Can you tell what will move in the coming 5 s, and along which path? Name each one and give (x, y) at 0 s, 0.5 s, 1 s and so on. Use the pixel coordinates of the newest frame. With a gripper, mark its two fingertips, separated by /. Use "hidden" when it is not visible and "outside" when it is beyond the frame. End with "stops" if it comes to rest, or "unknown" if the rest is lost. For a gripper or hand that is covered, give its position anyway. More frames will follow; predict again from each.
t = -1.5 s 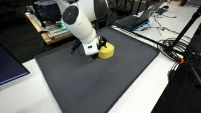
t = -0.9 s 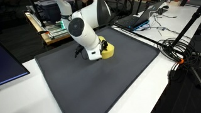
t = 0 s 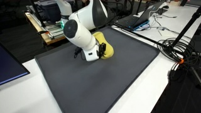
gripper: (103, 56)/(104, 55) (103, 56)/(103, 55) (103, 56)/(103, 55) (103, 56)/(103, 55) (102, 56)/(104, 54) (100, 57)/(105, 50) (101, 54)/(107, 44) (100, 49)/(108, 40) (94, 49)/(107, 43) (90, 52)/(103, 47) (91, 60)/(103, 56)

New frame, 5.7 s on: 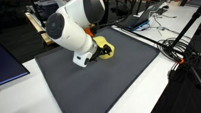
gripper: (96, 60)/(108, 55) (102, 56)/(113, 50) (106, 51)/(116, 46) (106, 46)/(116, 41) (94, 46)/(106, 42) (84, 46)/(96, 40) (81, 47)/(92, 40) (80, 48)/(89, 41) (77, 46)/(85, 39) (77, 38)/(86, 33) (81, 31)/(90, 28)

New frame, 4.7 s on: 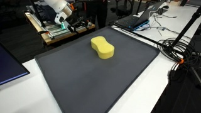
gripper: (79, 35)/(88, 30) (82, 28)/(92, 26) (87, 20)/(98, 18) (96, 19)/(106, 17) (105, 23)/(114, 22) (112, 27)/(120, 27) (116, 32)/(125, 32) (118, 36)/(128, 36) (117, 40)/(129, 39) (109, 44)/(123, 42) (99, 45)/(112, 42)

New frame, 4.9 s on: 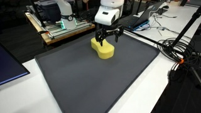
gripper: (101, 45)/(115, 42) (92, 43)/(104, 39) (90, 41)/(100, 37) (90, 42)/(99, 38) (90, 44)/(99, 39) (91, 48)/(98, 41) (92, 49)/(98, 41) (94, 49)/(98, 42) (96, 47)/(98, 43) stops

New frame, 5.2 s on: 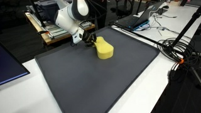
gripper: (97, 45)/(97, 44) (97, 45)/(97, 44) (96, 46)/(98, 44) (94, 48)/(98, 41) (93, 49)/(98, 40) (90, 47)/(96, 39) (86, 45)/(92, 37) (82, 43)/(88, 34) (81, 47)/(87, 38) (83, 51)/(90, 42) (84, 53)/(91, 44)

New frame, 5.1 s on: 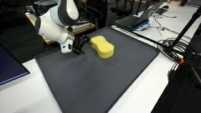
gripper: (84, 53)/(91, 44) (83, 49)/(90, 42) (79, 44)/(86, 37) (82, 37)/(91, 31) (86, 30)/(96, 26) (93, 23)/(103, 20) (101, 23)/(109, 21) (108, 28)/(115, 27) (116, 33)/(122, 31) (120, 37)/(127, 36) (120, 42)/(128, 40)

